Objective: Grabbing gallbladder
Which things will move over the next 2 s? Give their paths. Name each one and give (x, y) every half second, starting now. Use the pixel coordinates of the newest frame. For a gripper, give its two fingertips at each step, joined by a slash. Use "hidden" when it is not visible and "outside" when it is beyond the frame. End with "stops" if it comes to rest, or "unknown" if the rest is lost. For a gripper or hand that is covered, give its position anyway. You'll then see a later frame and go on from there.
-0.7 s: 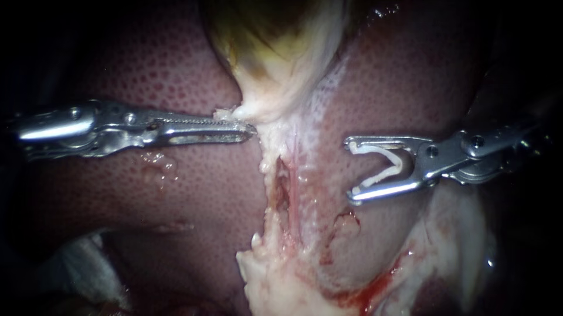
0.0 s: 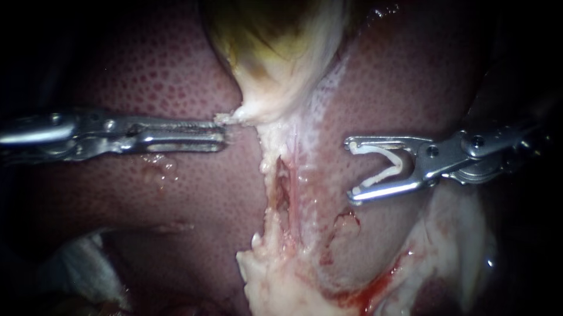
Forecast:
left gripper: (226, 132)/(223, 145) (223, 105)/(227, 139) (233, 97)/(241, 137) (249, 110)/(253, 132) (245, 114)/(244, 124)

